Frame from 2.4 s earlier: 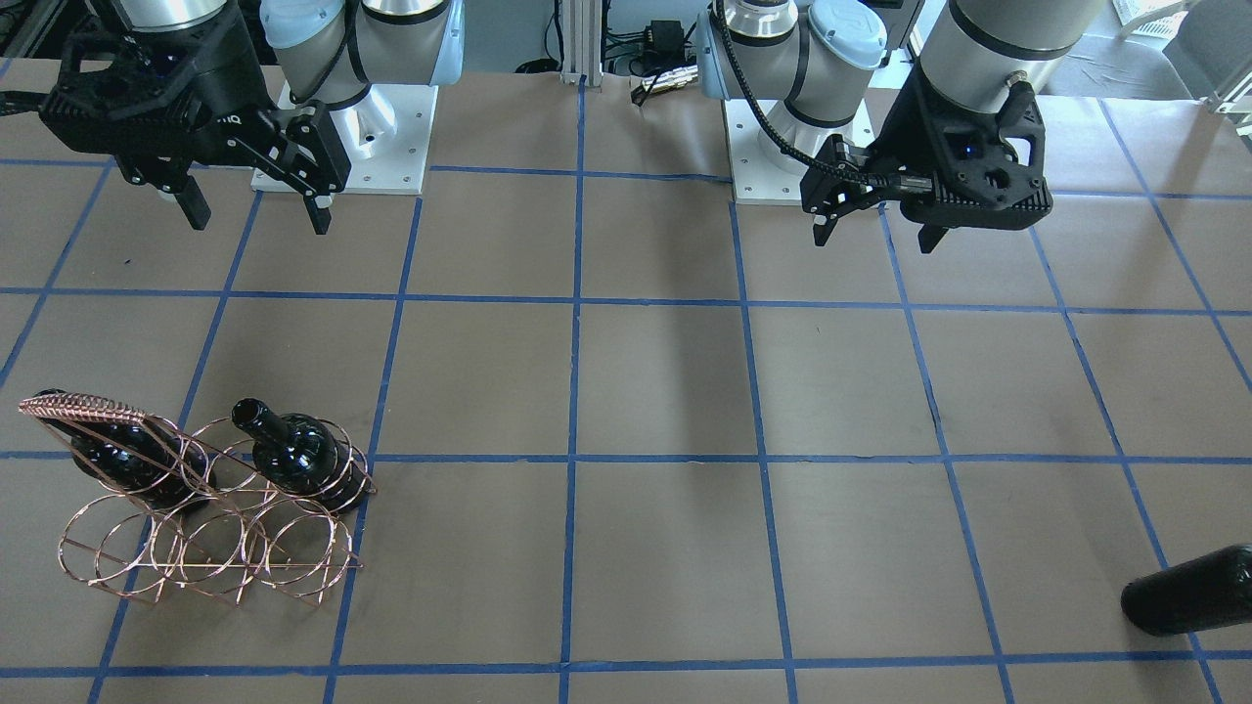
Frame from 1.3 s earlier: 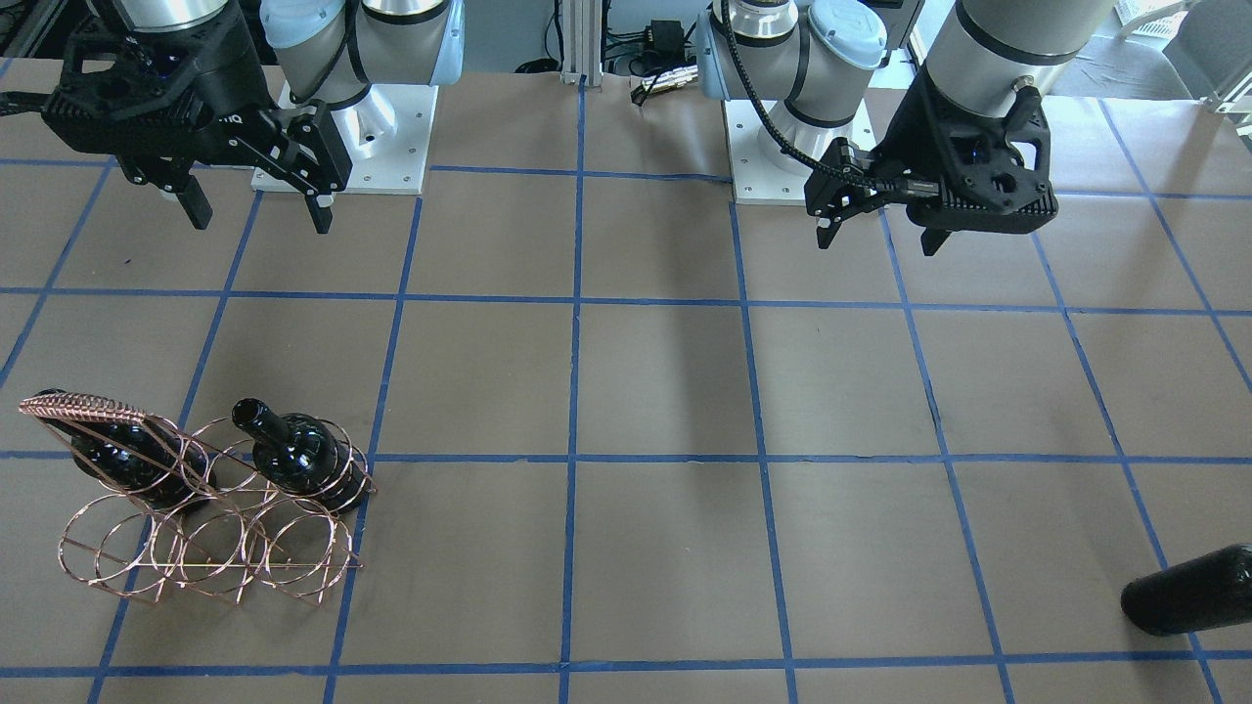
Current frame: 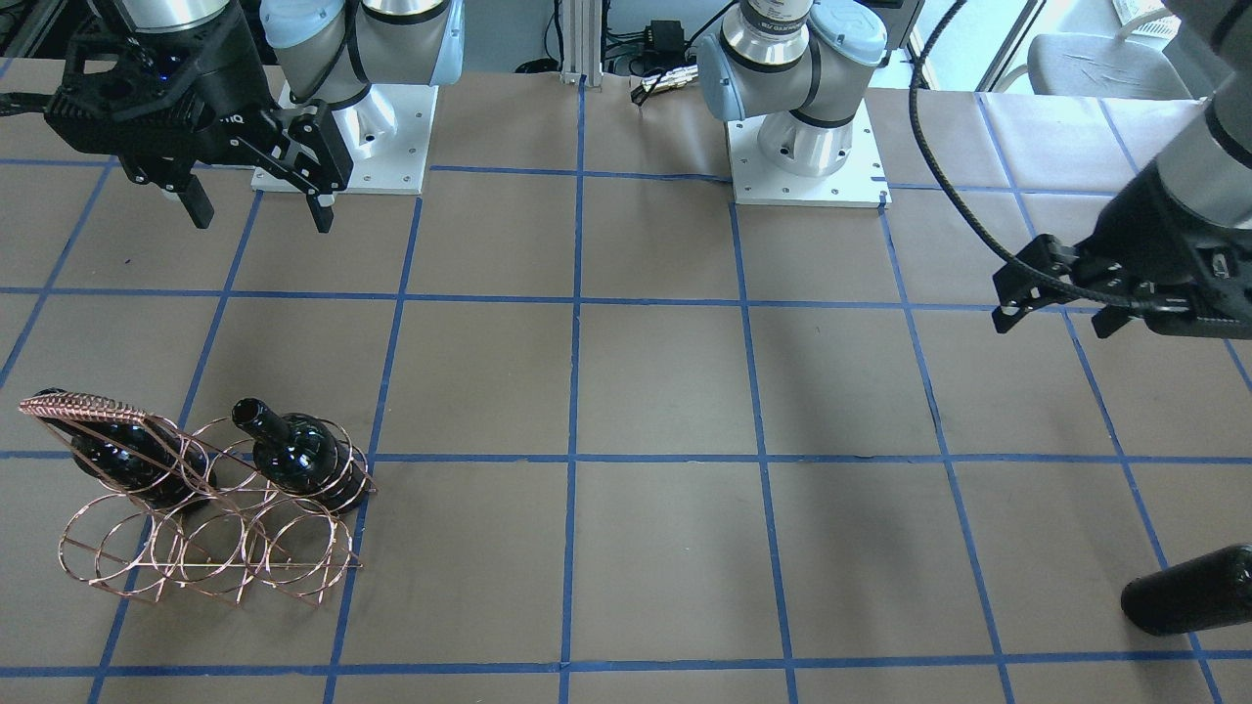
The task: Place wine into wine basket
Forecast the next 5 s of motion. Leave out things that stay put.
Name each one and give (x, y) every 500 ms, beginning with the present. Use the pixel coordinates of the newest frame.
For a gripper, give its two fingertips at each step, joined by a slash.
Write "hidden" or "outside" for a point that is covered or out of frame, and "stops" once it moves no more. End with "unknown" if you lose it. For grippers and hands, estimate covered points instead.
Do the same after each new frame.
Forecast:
dark wine bottle: (1217, 585) (1217, 585) (1217, 585) (1217, 585) (1217, 585) (1217, 585) (1217, 585) (1213, 583) (1206, 579) (1167, 565) (1076, 533)
robot's left gripper: (1093, 328)/(1000, 324) outside/(1170, 395) outside outside outside outside outside outside outside outside (1144, 504)/(1112, 505)

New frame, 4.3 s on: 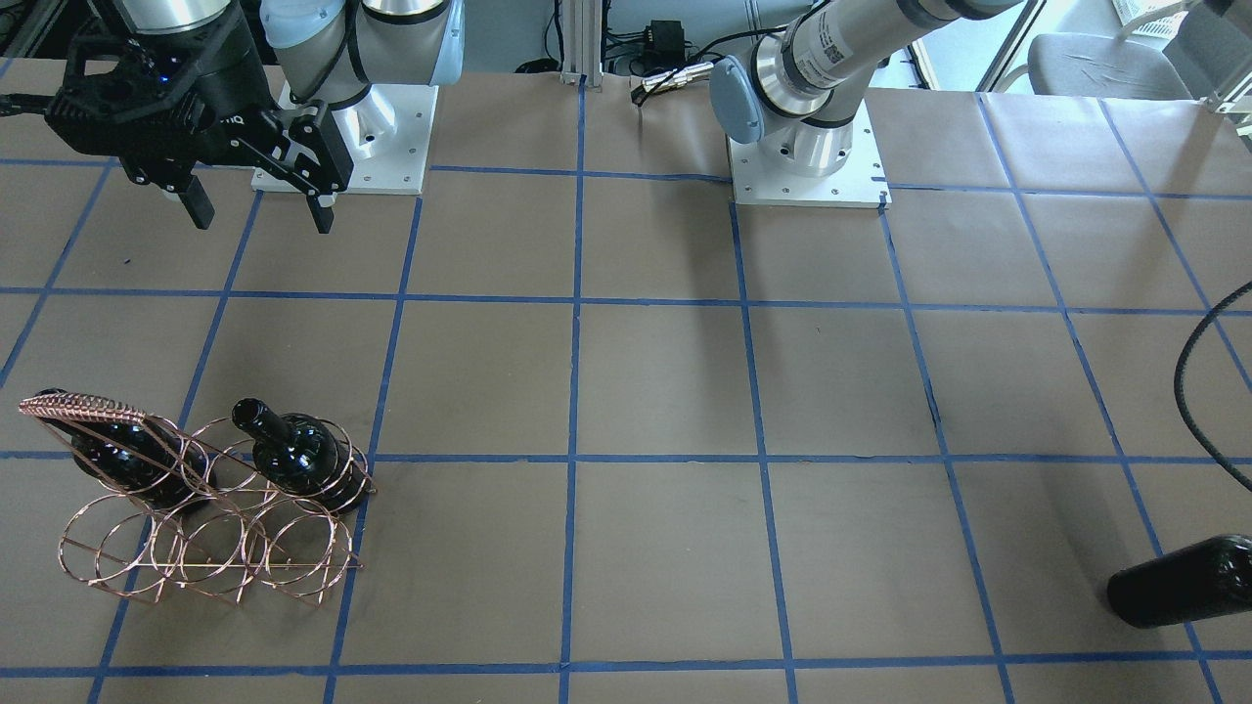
dark wine bottle: (1201, 577) (1110, 545) (1016, 510) (871, 428) (774, 377) (756, 376) (748, 374) stops
robot's left gripper: outside (1208, 529)/(1176, 530) (1036, 460)/(1004, 461) (876, 379)/(845, 376) (815, 337)/(785, 333) (798, 340)/(769, 336) (785, 339)/(757, 335) (787, 342)/(758, 338) (810, 330)/(753, 325) (931, 292)/(838, 293) (1096, 283)/(1006, 294)
robot's right gripper: (324, 233)/(213, 229) (324, 233)/(213, 229) (324, 233)/(213, 228) (325, 232)/(213, 228) (325, 232)/(213, 228) (325, 232)/(213, 228) (325, 232)/(213, 228) (320, 229)/(207, 225) (322, 228)/(210, 224) (320, 230)/(208, 227) (435, 245)/(328, 240)

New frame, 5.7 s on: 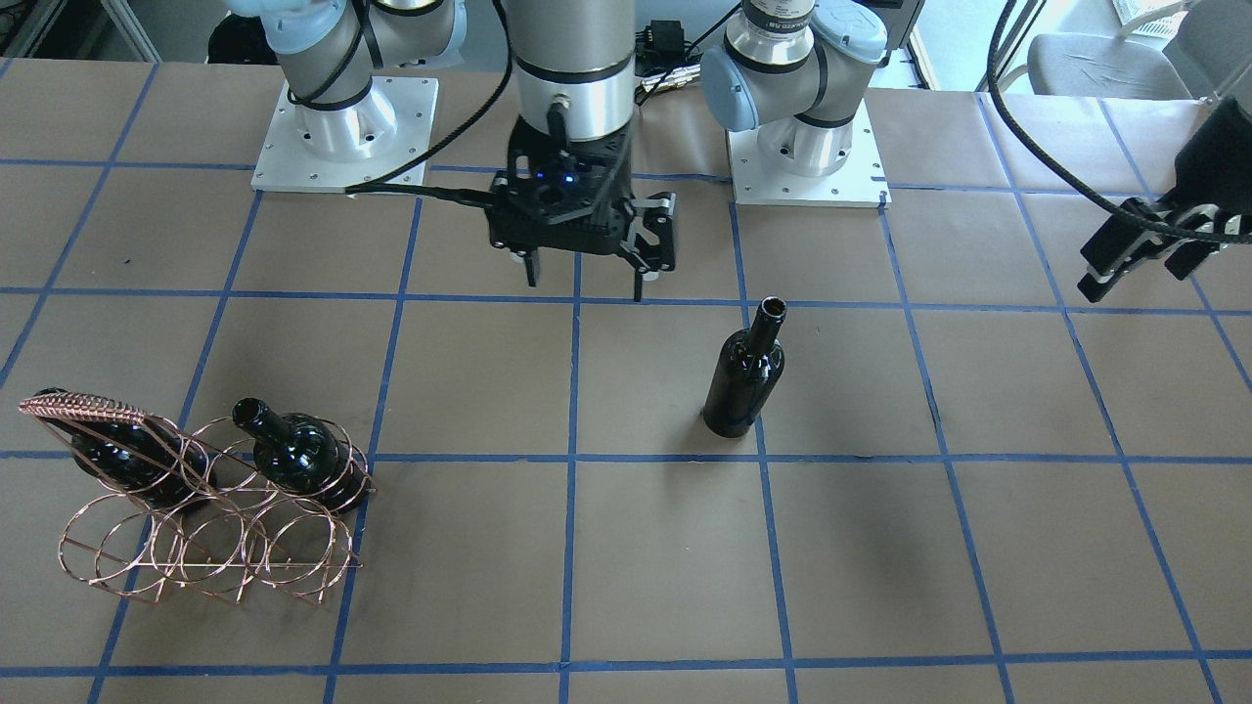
dark wine bottle: (745, 374) (745, 374) (745, 374) (745, 374) (745, 374) (746, 374) (747, 374) (736, 369) (699, 357) (662, 344) (532, 303)
robot's left gripper: (1211, 262)/(1135, 290) (1217, 257)/(1142, 285) (1203, 263)/(1127, 289) (1192, 264)/(1116, 290) (1189, 262)/(1113, 287) (1180, 261)/(1104, 286) (1171, 263)/(1094, 286) (1167, 263)/(1089, 286) (1160, 262)/(1081, 284) (1136, 261)/(1053, 280) (1071, 261)/(982, 276)
robot's right gripper: (719, 310)/(629, 296) (797, 313)/(711, 300) (823, 324)/(738, 310) (820, 336)/(740, 326) (809, 336)/(742, 331) (798, 340)/(743, 338) (787, 342)/(746, 340) (781, 342)/(750, 341) (770, 325)/(740, 324) (735, 309)/(704, 307) (536, 252)/(501, 248)

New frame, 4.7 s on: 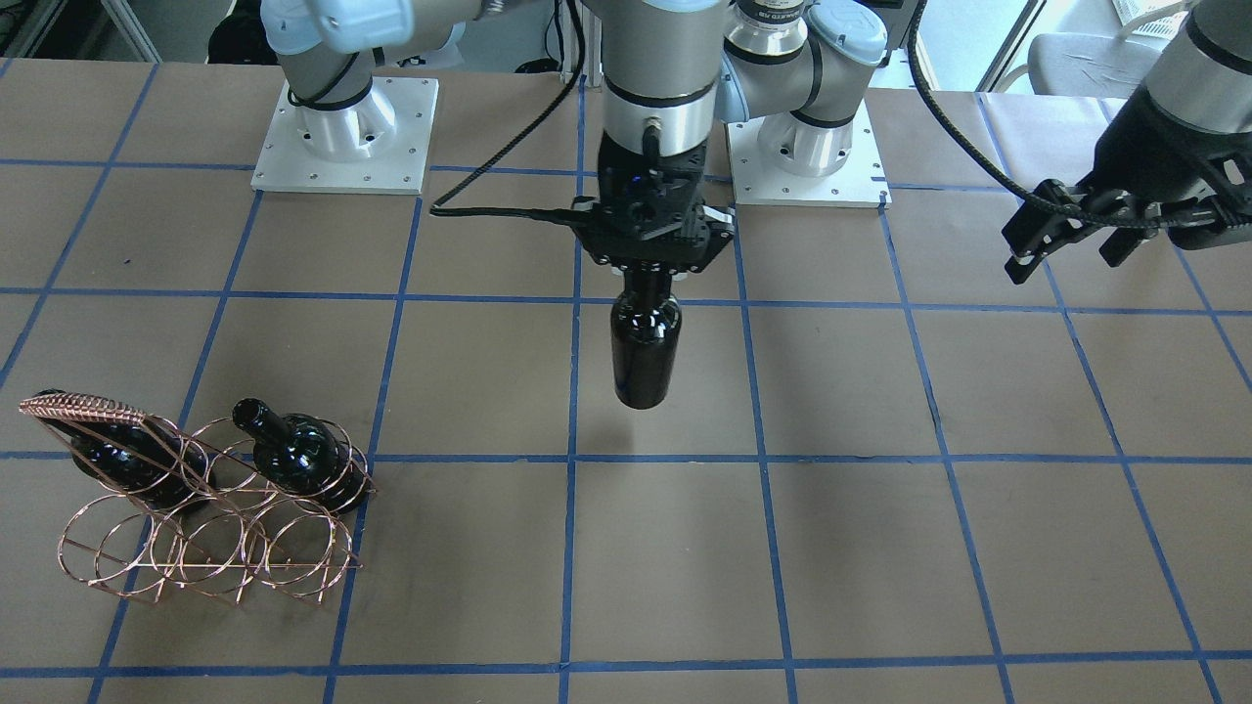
dark wine bottle: (646, 338) (434, 273) (228, 215) (138, 291) (156, 361) (165, 383) (171, 393) (177, 404) (178, 407) (178, 407) (185, 417)
robot's left gripper: (1105, 260)/(1018, 277) (1025, 264)/(934, 273) (969, 254)/(875, 257) (957, 248)/(864, 249) (955, 246)/(862, 247) (929, 243)/(836, 239) stops
robot's right gripper: (668, 295)/(636, 292) (416, 202)/(377, 198) (216, 144)/(173, 142) (98, 220)/(54, 219) (111, 307)/(69, 306) (136, 355)/(94, 354) (140, 363)/(99, 362) (143, 363)/(103, 362) (146, 368)/(105, 368) stops

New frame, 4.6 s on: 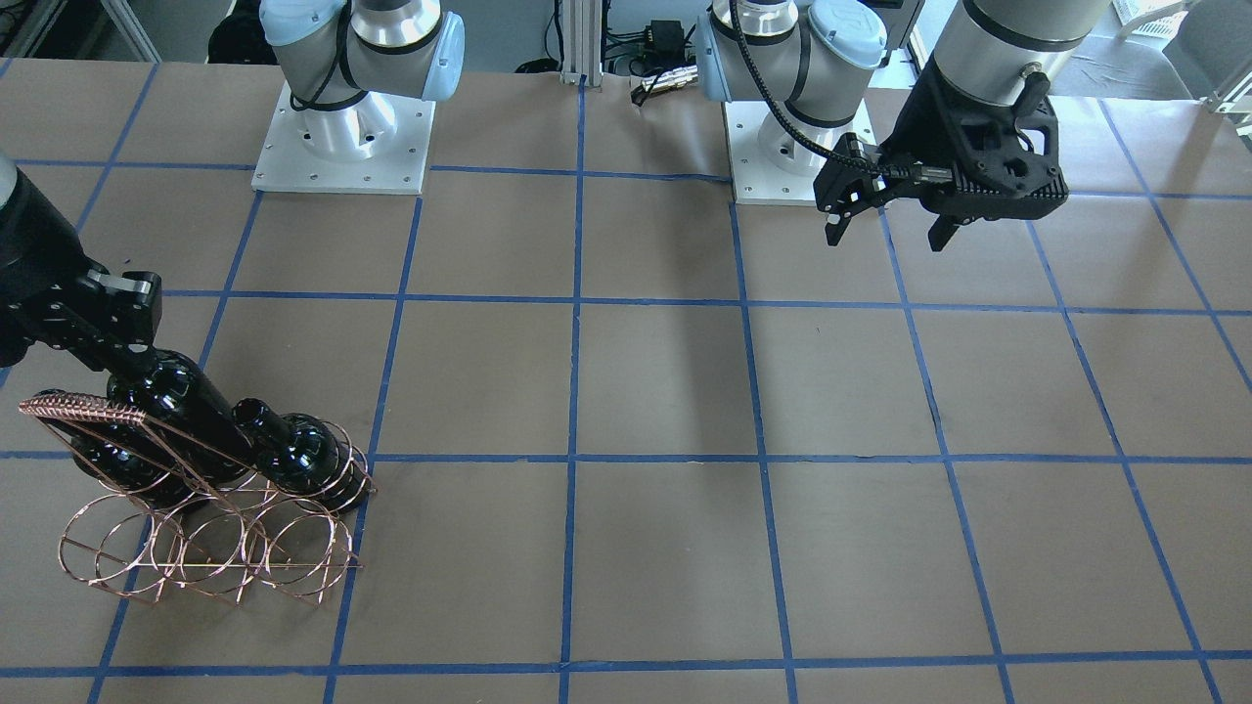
dark wine bottle: (178, 407) (186, 420) (195, 432) (203, 445) stops
robot's left gripper: (928, 244)/(834, 239) (928, 245)/(834, 240) (930, 245)/(836, 241) (937, 245)/(843, 241) (938, 243)/(844, 241) (940, 242)/(845, 239) (940, 241)/(845, 238) (940, 242)/(845, 239) (944, 242)/(849, 239) (950, 243)/(856, 241) (952, 244)/(859, 243)
robot's right gripper: (145, 367)/(105, 367) (152, 371)/(112, 373) (162, 385)/(123, 387) (176, 417)/(139, 419) (184, 421)/(147, 424) (192, 419)/(156, 422) (184, 419)/(116, 422) (175, 359)/(53, 363) (312, 239)/(197, 238) (355, 233)/(245, 230) (355, 229)/(247, 224)

